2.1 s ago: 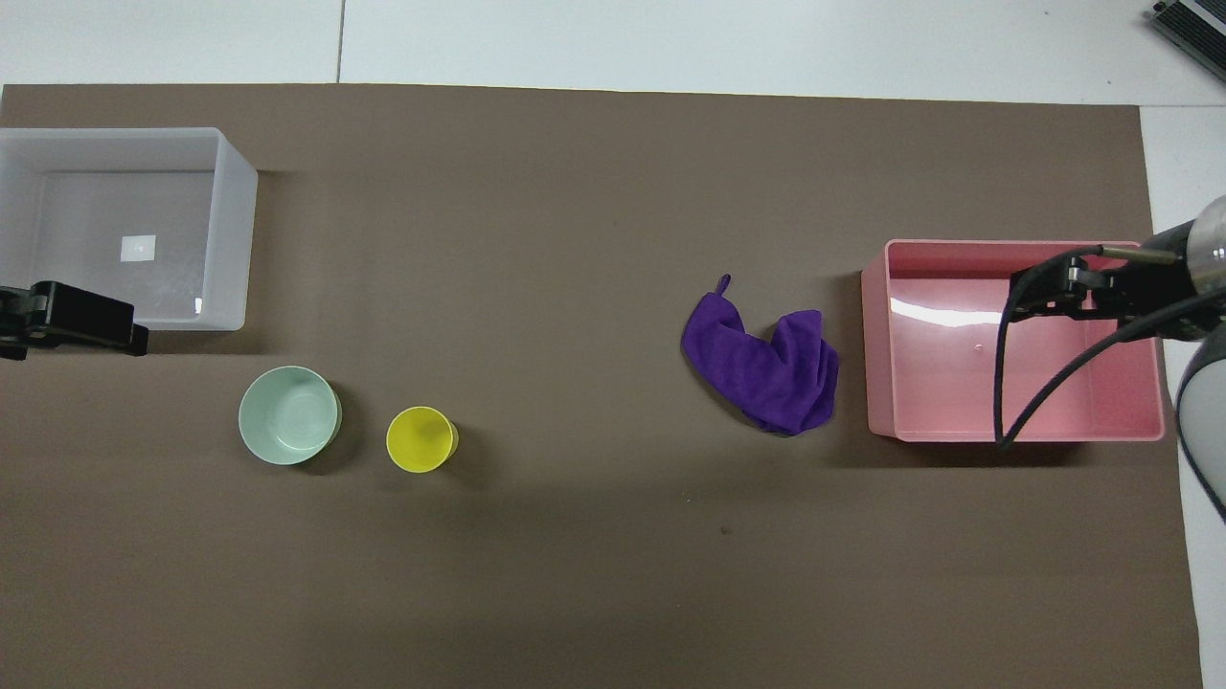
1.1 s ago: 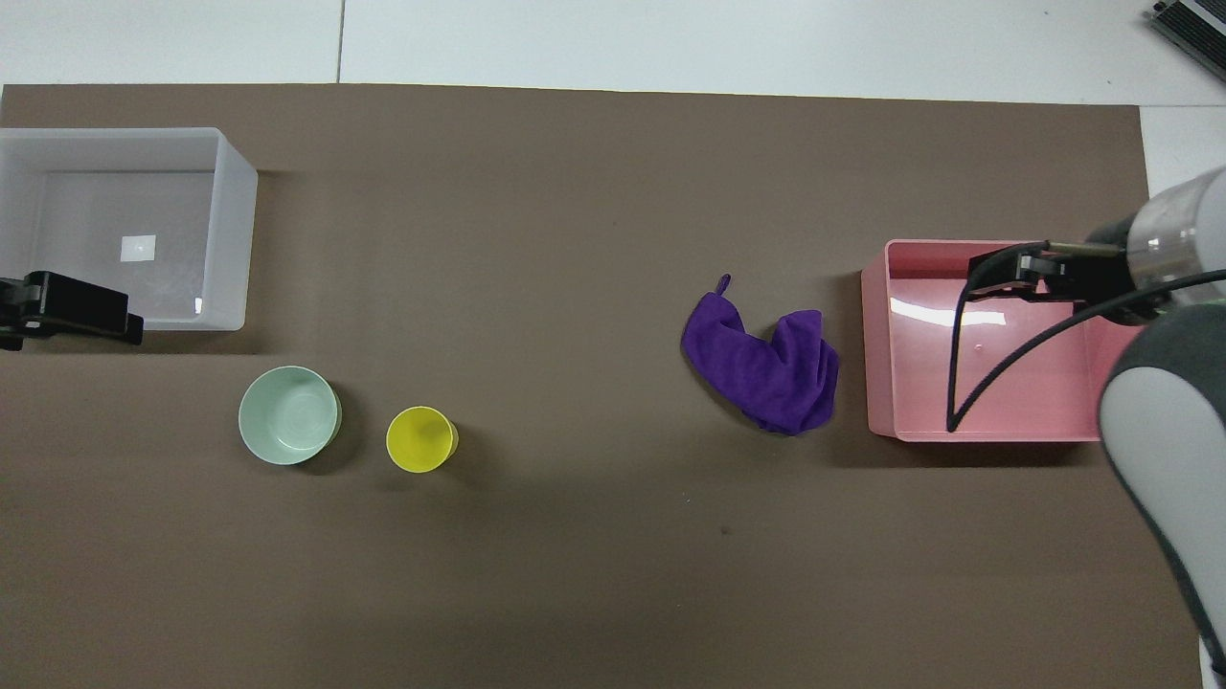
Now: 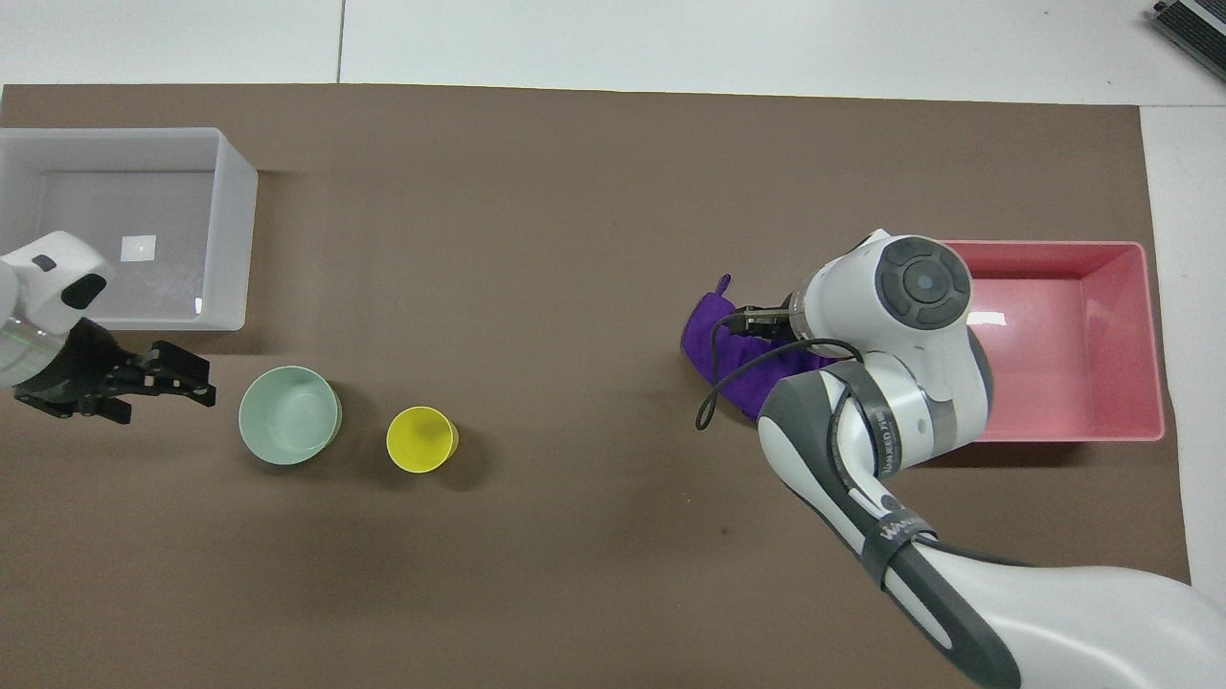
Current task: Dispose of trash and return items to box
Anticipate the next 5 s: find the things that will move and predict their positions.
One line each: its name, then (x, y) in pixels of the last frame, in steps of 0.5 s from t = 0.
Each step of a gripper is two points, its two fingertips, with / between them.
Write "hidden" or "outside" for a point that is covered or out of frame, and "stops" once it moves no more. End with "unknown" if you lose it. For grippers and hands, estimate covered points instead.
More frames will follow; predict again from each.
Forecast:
purple cloth: (762, 364) (757, 360) (781, 358) (882, 343) (951, 344) (949, 348) (937, 352) stops
pale green bowl: (289, 415) (289, 415) (300, 434) (272, 423) (158, 367) (71, 273) (90, 228) (125, 241) (153, 245) stops
robot's left gripper: (204, 396)/(124, 412) (274, 413)/(211, 431) (274, 444)/(266, 446) (251, 443)/(249, 443) (142, 395)/(139, 396) (7, 278)/(4, 279) (72, 254)/(70, 255) (126, 274)/(124, 276) (127, 246)/(103, 261) (81, 189)/(17, 226) (223, 275)/(146, 298)
robot's right gripper: (815, 330)/(747, 327) (779, 348)/(734, 346) (785, 337)/(777, 336) (913, 318)/(903, 316) (1005, 317)/(995, 314) (1014, 321)/(969, 308) (1115, 326)/(1020, 297) (1173, 349)/(1060, 326) stops

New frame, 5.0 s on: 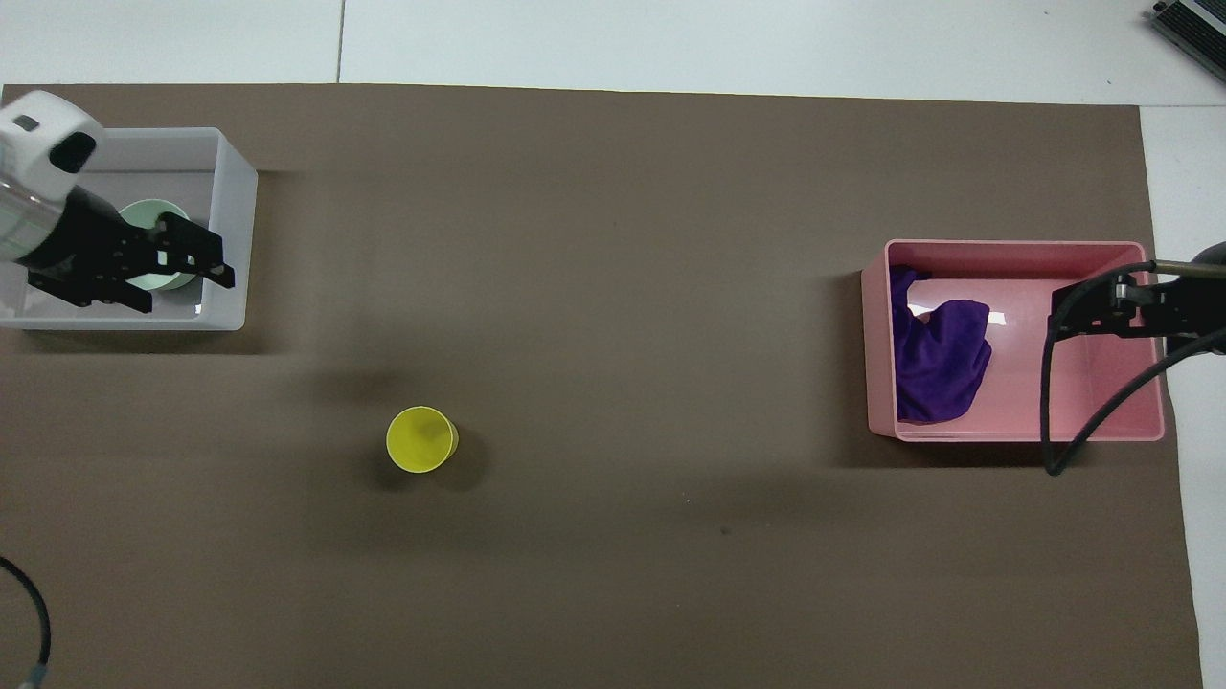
yellow cup: (421, 438) (421, 438) (421, 438) (408, 432) (332, 386) (185, 302) (106, 247) (132, 259) stops
robot's left gripper: (226, 278)/(149, 301) (383, 410)/(310, 413) (405, 444)/(366, 444) (387, 432)/(384, 432) (209, 352)/(206, 353) (23, 252)/(20, 253) (83, 270)/(80, 271) (109, 258)/(91, 264) (105, 223)/(32, 245) (138, 186)/(40, 200) (110, 287)/outside

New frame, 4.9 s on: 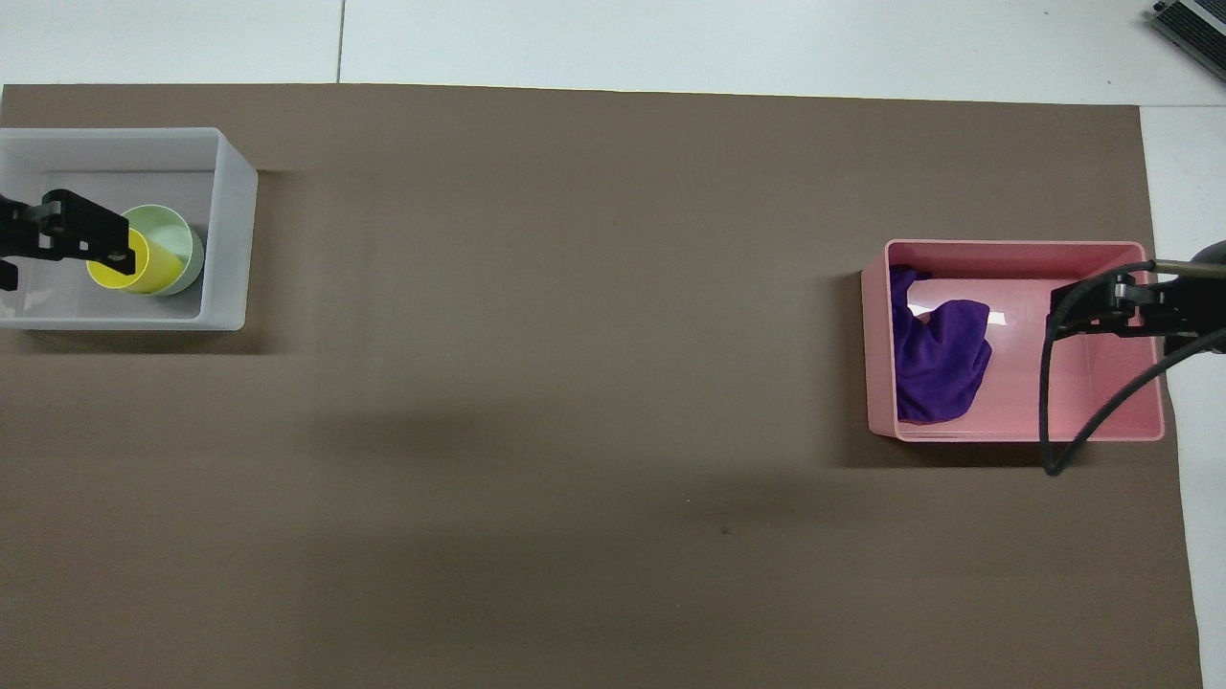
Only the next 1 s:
robot's left gripper: (123, 263)/(13, 278) (155, 332)/(48, 344) (142, 325)/(33, 339)

